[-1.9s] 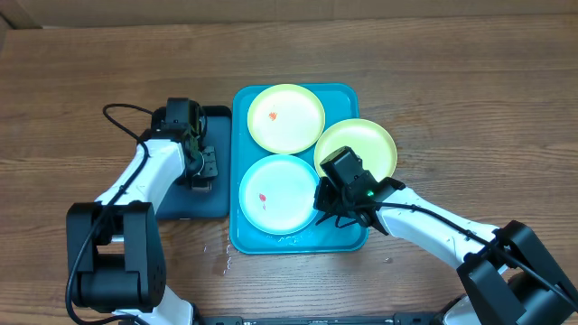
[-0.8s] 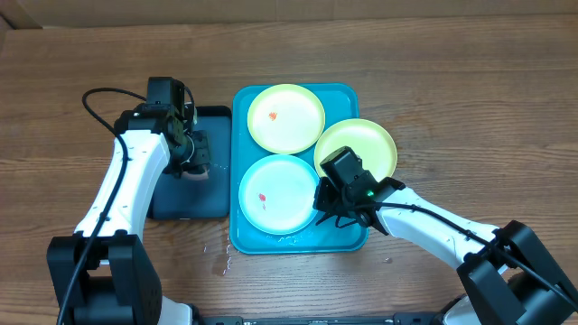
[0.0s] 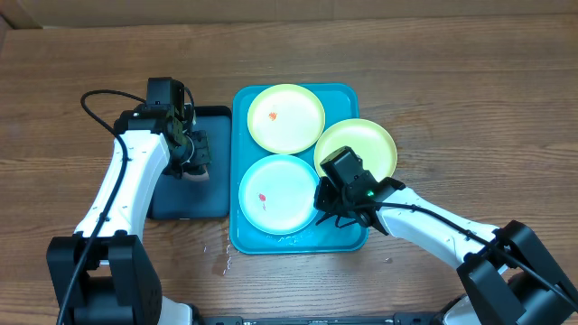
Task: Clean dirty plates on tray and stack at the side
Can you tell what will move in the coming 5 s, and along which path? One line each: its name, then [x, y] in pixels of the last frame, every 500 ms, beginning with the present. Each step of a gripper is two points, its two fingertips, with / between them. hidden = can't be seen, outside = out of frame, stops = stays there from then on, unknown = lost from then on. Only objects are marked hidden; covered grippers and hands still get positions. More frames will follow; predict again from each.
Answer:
green and pink sponge: [195, 163] [195, 162] [200, 159] [200, 157] [203, 155] [206, 155] [206, 154] [214, 154] [234, 159] [251, 176] [257, 185]
robot's left gripper: [196, 162]/[196, 162] [197, 160]/[197, 160] [200, 159]/[201, 159] [201, 156]/[201, 156] [204, 155]/[204, 155] [205, 156]/[205, 156] [205, 156]/[205, 156] [207, 153]/[207, 153] [238, 160]/[238, 160] [253, 178]/[254, 178] [255, 184]/[255, 184]

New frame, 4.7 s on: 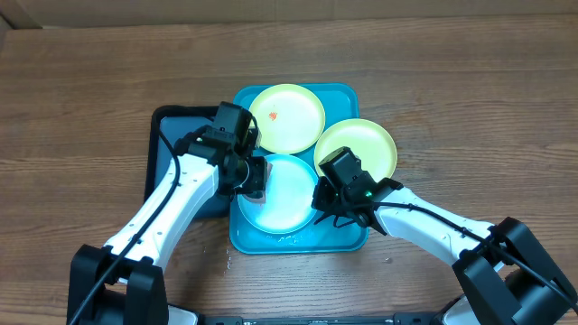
green and pink sponge: [257, 182] [257, 186] [256, 190] [253, 192] [254, 198] [265, 197] [272, 191] [267, 186] [260, 194] [267, 193] [281, 193]
robot's left gripper: [255, 184]/[255, 184] [258, 190]/[258, 190] [255, 191]/[256, 191] [252, 190]/[252, 190] [252, 199]/[252, 199] [257, 201]/[257, 201] [280, 201]/[280, 201] [261, 188]/[261, 188] [259, 197]/[259, 197] [270, 196]/[270, 196] [288, 196]/[289, 196]

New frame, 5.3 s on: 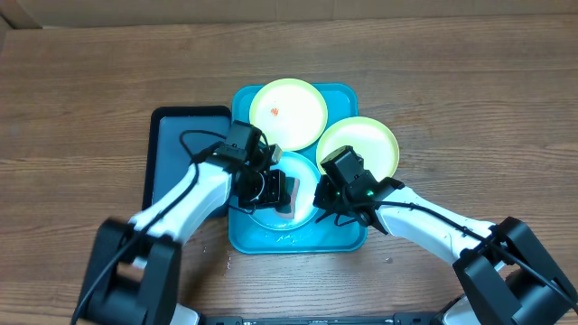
green and pink sponge: [288, 198] [263, 196] [267, 199] [273, 198] [258, 185] [254, 187] [220, 168] [185, 148] [183, 150] [181, 151] [179, 153]
robot's left gripper: [287, 199]/[287, 199] [262, 195]/[263, 195] [262, 201]/[262, 201] [275, 204]/[276, 204] [254, 186]/[254, 186] [273, 195]/[273, 195] [280, 180]/[280, 180] [185, 147]/[185, 147] [172, 155]/[172, 155] [168, 153]/[169, 153] [168, 152]/[171, 152]

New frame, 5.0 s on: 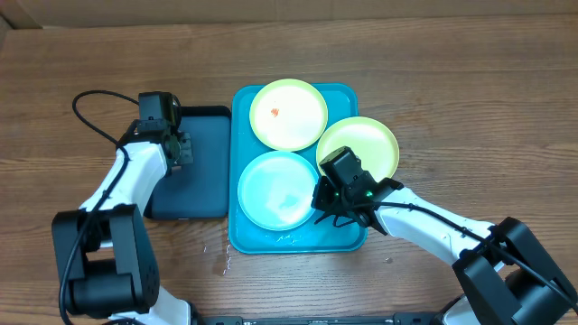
light blue plate: [278, 190] [278, 190] [276, 190] [275, 189] [269, 179] [263, 169] [241, 159] [216, 149] [197, 147] [180, 148] [170, 158]
robot's left gripper: [168, 152]/[171, 152] [147, 153]/[183, 150] [112, 117]/[160, 101] [106, 128]/[156, 110] [75, 119]/[125, 94] [86, 115]/[133, 89] stops
robot's right gripper: [320, 198]/[320, 198] [316, 197]/[323, 199] [315, 195]/[321, 197] [316, 196]/[317, 196] [318, 198]/[318, 198] [310, 177]/[311, 177] [290, 148]/[290, 149] [264, 149]/[265, 149] [244, 144]/[244, 144] [224, 134]/[224, 134] [206, 118]/[207, 118]

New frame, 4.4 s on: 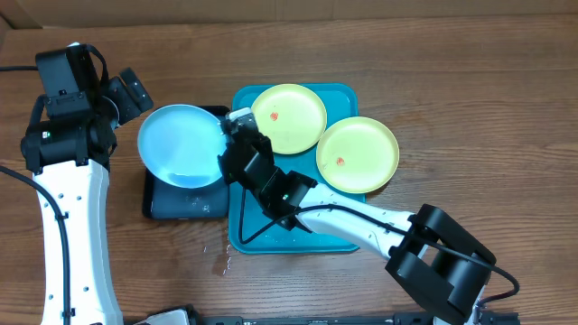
light blue plate: [182, 146] [172, 156] [161, 166] [151, 175] [155, 164] [153, 163] [188, 142] [231, 115] [323, 93] [392, 88] [427, 91]
robot's right gripper: [231, 137]/[231, 137] [207, 120]/[207, 120] [202, 121]/[202, 121] [170, 152]/[170, 152] [168, 144]/[168, 144] [173, 141]/[174, 141] [218, 128]/[218, 127] [283, 107]/[283, 107] [373, 92]/[373, 92] [446, 109]/[446, 109] [464, 112]/[464, 112]

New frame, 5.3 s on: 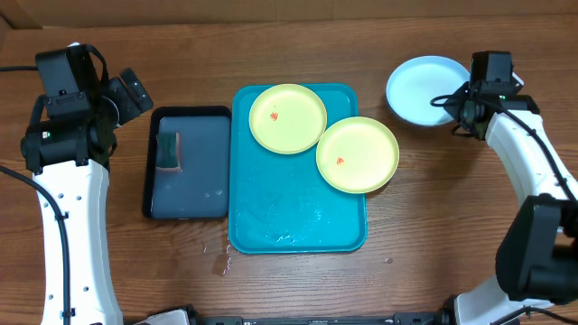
light blue plate: [429, 90] [423, 97] [417, 104] [414, 106] stops
robot's right gripper: [465, 112]/[465, 112] [460, 118]/[460, 118] [453, 125]/[454, 125] [435, 120]/[444, 128] [413, 109]/[435, 121] [408, 141]/[431, 150] [393, 146]/[409, 149] [397, 159]/[405, 160] [398, 163]/[406, 166] stops

